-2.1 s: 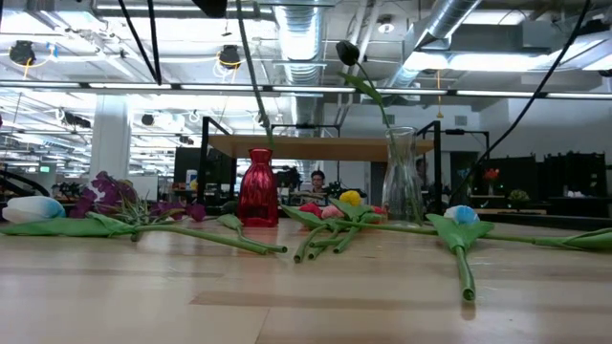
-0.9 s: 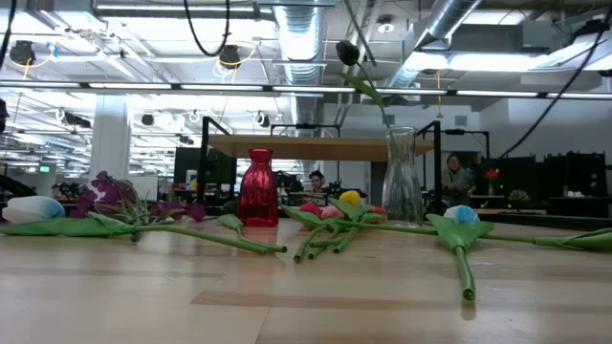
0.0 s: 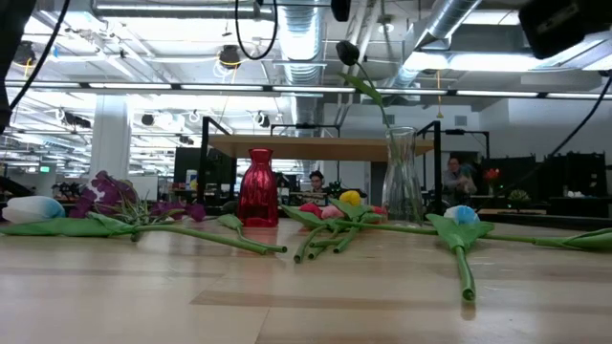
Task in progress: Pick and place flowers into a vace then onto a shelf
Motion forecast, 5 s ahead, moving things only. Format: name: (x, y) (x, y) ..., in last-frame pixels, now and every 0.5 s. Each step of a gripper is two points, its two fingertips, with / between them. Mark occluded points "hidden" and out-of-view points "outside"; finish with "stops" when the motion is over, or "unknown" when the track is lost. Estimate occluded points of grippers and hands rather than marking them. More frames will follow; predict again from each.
red tulip: (384, 15) (392, 50) (394, 73) (398, 78) (397, 84) (394, 90) (390, 96) (390, 91) stops
clear glass vase: (402, 179) (402, 179) (402, 179) (413, 179) (418, 179) stops
black tulip: (380, 112) (380, 112) (386, 109) (390, 110) (391, 111) stops
robot's left gripper: outside outside (403, 17)/(403, 15) (401, 23)/(402, 18) (402, 24)/(402, 11) (390, 22)/(389, 4) (375, 37)/(376, 18) (376, 17)/outside outside outside outside
robot's right gripper: outside outside outside outside outside outside outside outside (555, 49)/(555, 49) outside outside

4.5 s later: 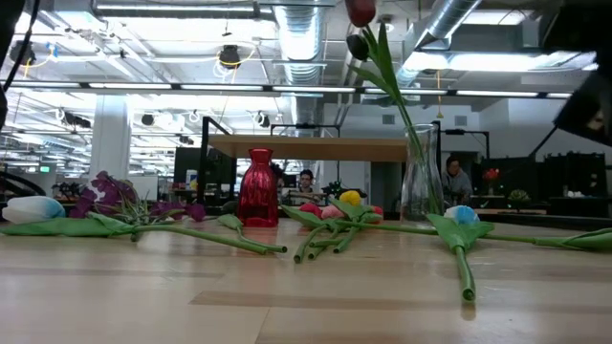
orange-yellow tulip: (531, 239) (531, 239) (533, 240) (534, 241) (534, 241) (534, 241) (534, 241) (534, 241) (529, 233) (507, 137) (506, 119)
blue and white tulip: (461, 240) (461, 240) (464, 243) (465, 244) (465, 244) (465, 244) (465, 244) (465, 244) (482, 254) (461, 185) (354, 192)
robot's right gripper: outside outside outside outside outside outside outside outside outside (600, 135)/(600, 135) (570, 83)/(570, 83)

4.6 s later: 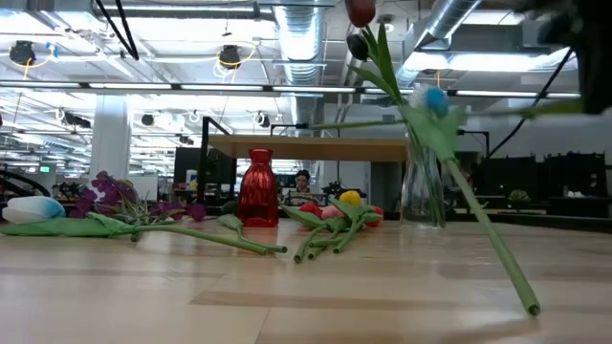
orange-yellow tulip: (502, 114) (508, 121) (513, 128) (504, 97) (475, 40) (459, 33) (459, 33) (457, 32) (452, 27) (445, 17) (439, 8)
blue and white tulip: (454, 167) (329, 198) (204, 230) (127, 253) (124, 261) stops
robot's left gripper: outside outside outside outside outside outside outside (336, 39)/outside (324, 60)/(321, 9) (317, 53)/(313, 19) (315, 33)/(315, 32)
robot's right gripper: (591, 114)/(591, 114) (560, 76)/(560, 76) (557, 105)/(557, 105) (545, 105)/(545, 105) (496, 46)/(496, 46) (494, 49)/(494, 49) (495, 49)/(495, 49) (492, 48)/(492, 48) (483, 47)/(483, 47) (473, 49)/(473, 49) (478, 50)/(476, 50)

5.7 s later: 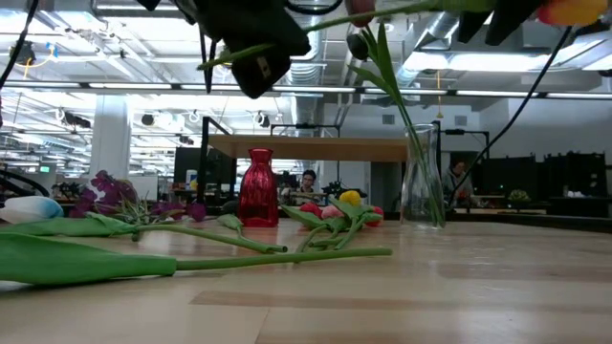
orange-yellow tulip: (445, 8) (451, 32) (454, 11) hidden hidden hidden hidden hidden hidden hidden hidden
robot's left gripper: (299, 53)/(299, 53) (290, 74)/(290, 74) (298, 52)/(298, 52) outside outside outside outside outside outside outside outside
robot's right gripper: (486, 49)/(460, 46) outside/(438, 19) outside outside outside outside outside outside outside outside outside

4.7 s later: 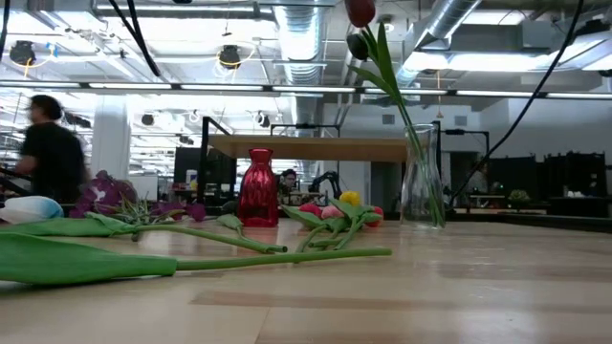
orange-yellow tulip: hidden hidden hidden hidden hidden hidden hidden hidden hidden (417, 59) (409, 71)
robot's right gripper: outside outside outside outside outside outside outside outside outside (410, 21)/(410, 22) (413, 32)/(417, 41)

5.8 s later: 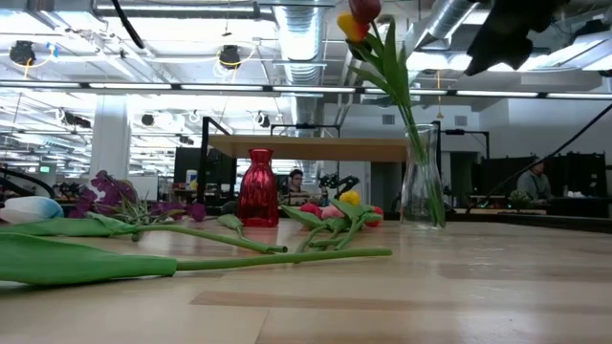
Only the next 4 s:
robot's right gripper: (469, 60)/(466, 77) (474, 48)/(462, 71) (432, 64)/(424, 85) (415, 45)/(414, 71) (399, 48)/(408, 72) (391, 134)/(406, 150) (369, 174)/(386, 189) (343, 207)/(360, 220) (341, 226)/(359, 237)

